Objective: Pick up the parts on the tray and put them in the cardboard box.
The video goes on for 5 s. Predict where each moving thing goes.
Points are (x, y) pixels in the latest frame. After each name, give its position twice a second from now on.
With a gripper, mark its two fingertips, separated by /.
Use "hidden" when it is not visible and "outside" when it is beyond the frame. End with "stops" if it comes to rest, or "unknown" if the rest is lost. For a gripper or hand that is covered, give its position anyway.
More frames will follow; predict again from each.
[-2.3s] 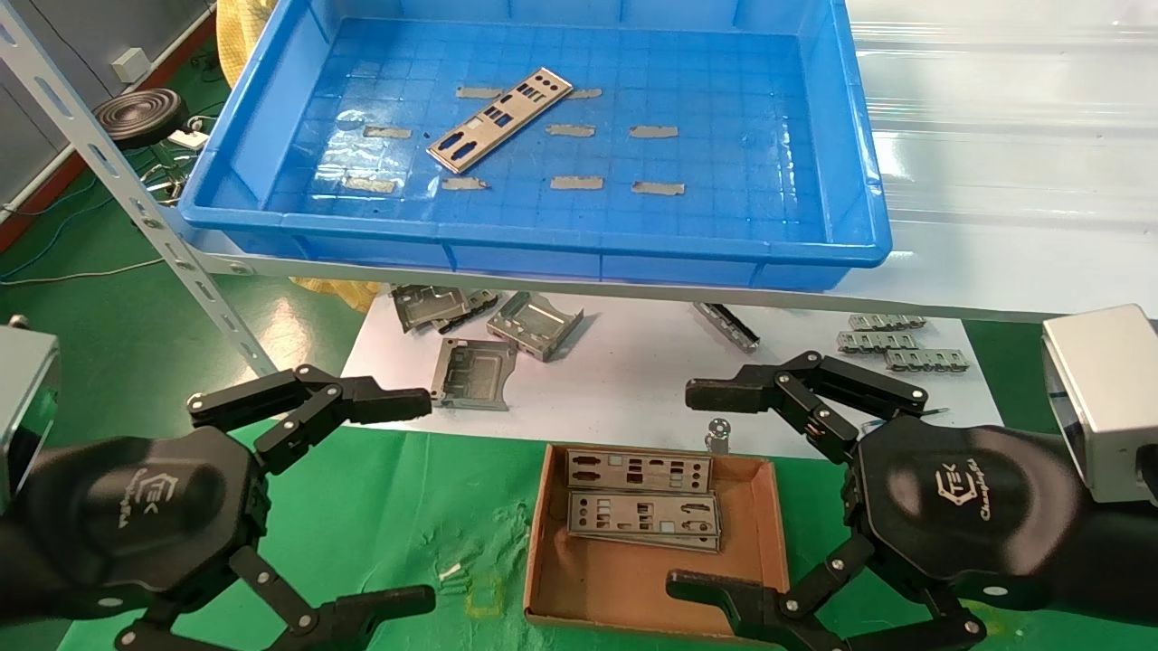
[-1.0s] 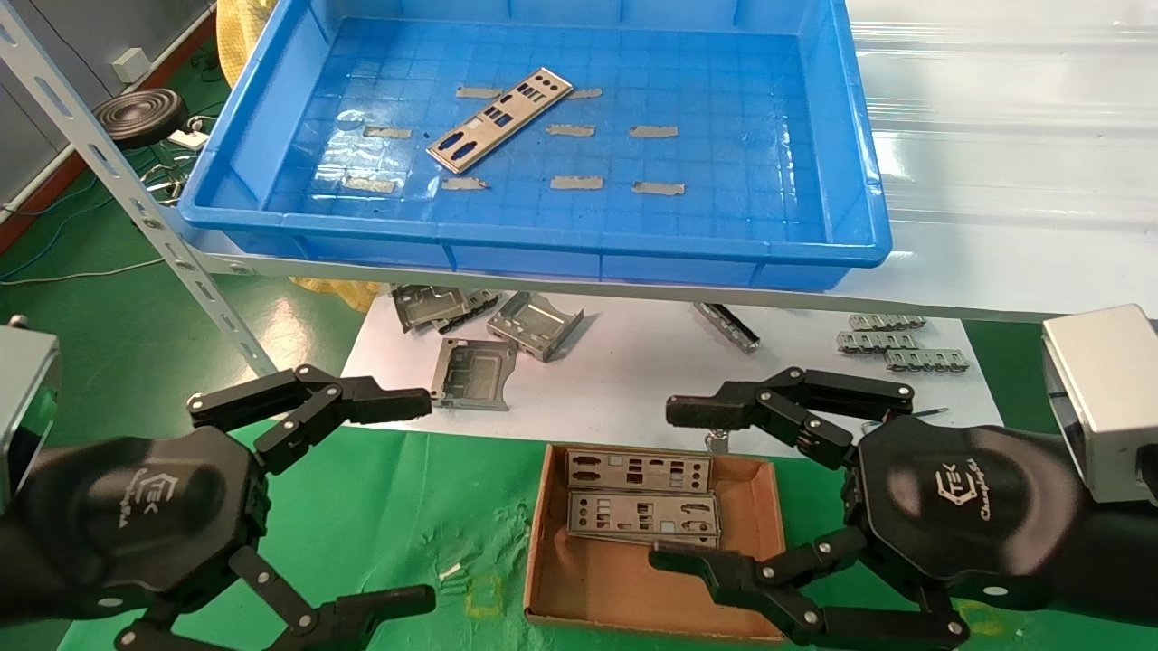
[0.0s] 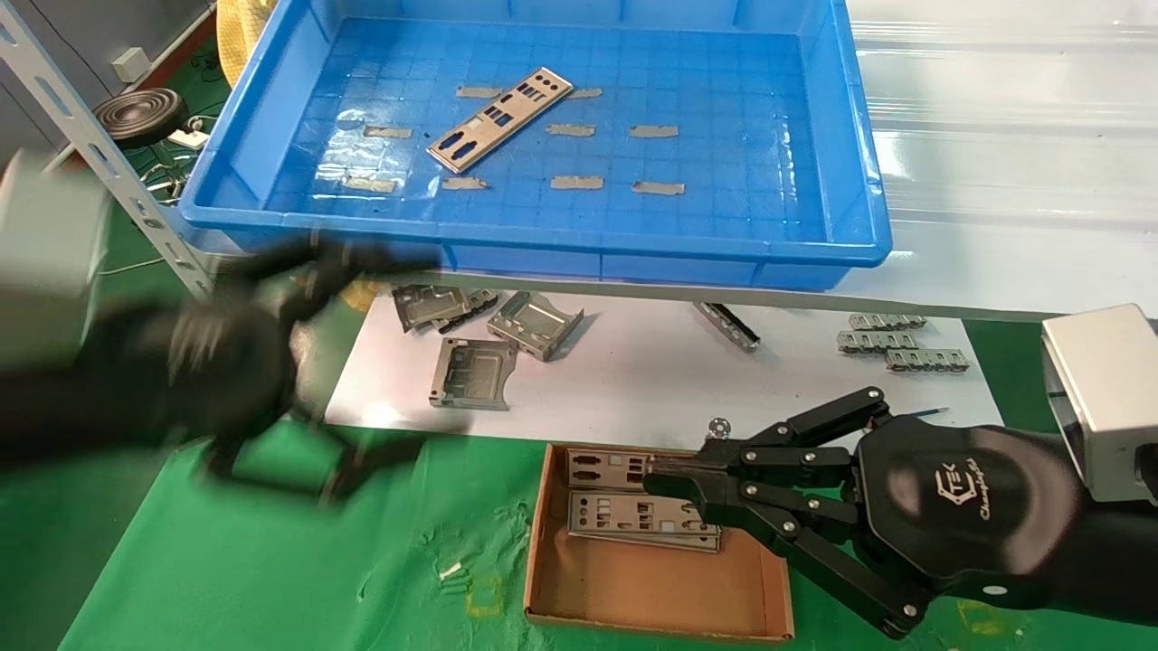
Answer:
silver I/O shield plate: (501, 119) (501, 119) (501, 119) (503, 121) (527, 139) (532, 143) (542, 95) (557, 92) (593, 271) (630, 449) (645, 527)
robot's left gripper: (460, 379)/(435, 263) (550, 147)/(503, 85) (535, 115)/(481, 68) (540, 143)/(488, 97) (549, 162)/(505, 114) (542, 149)/(512, 116) (536, 73)/(516, 51) (562, 107)/(549, 75) (593, 410)/(596, 371) (632, 521)/(635, 487) (629, 535)/(632, 501)
robot's right gripper: (645, 489)/(646, 470) (645, 484)/(646, 475) (645, 485)/(646, 475) (646, 502)/(649, 459) (654, 542)/(662, 427) (672, 580)/(680, 404) (679, 591)/(686, 397) stops

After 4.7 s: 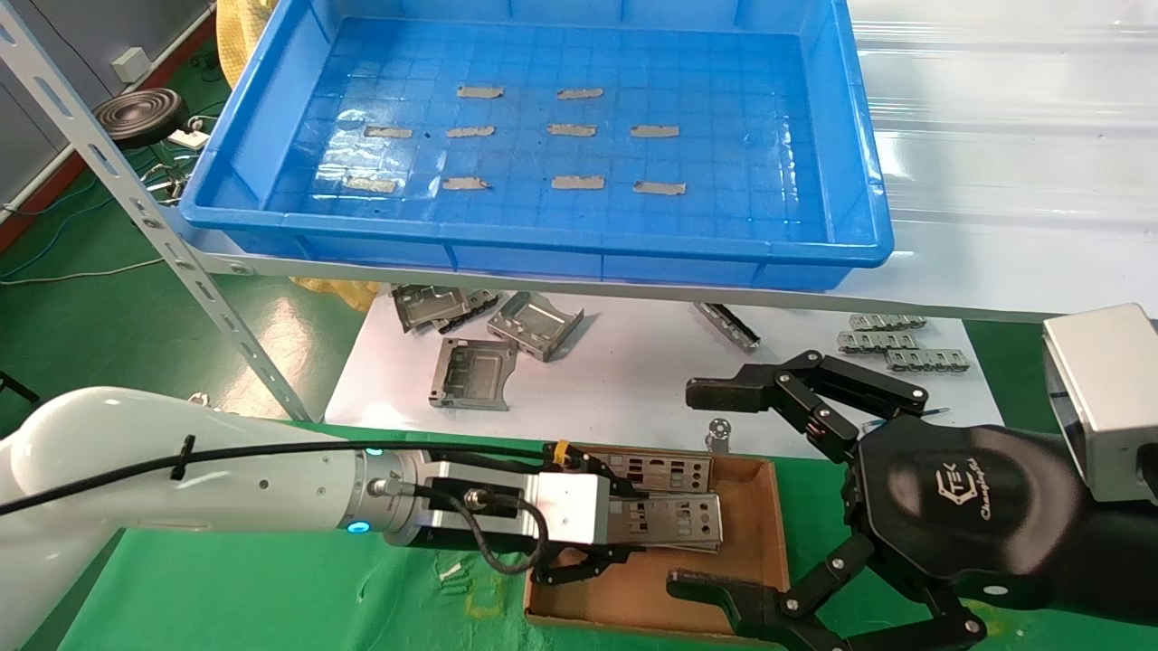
silver I/O shield plate: (644, 521) (646, 532) (646, 568) stops
robot's left gripper: (630, 530)/(633, 497) (628, 537)/(632, 497) (629, 565)/(626, 491) (626, 577)/(614, 477) (600, 557)/(585, 452) (552, 537)/(537, 425) (493, 534)/(482, 408) (427, 559)/(424, 409) (402, 578)/(403, 415) stops

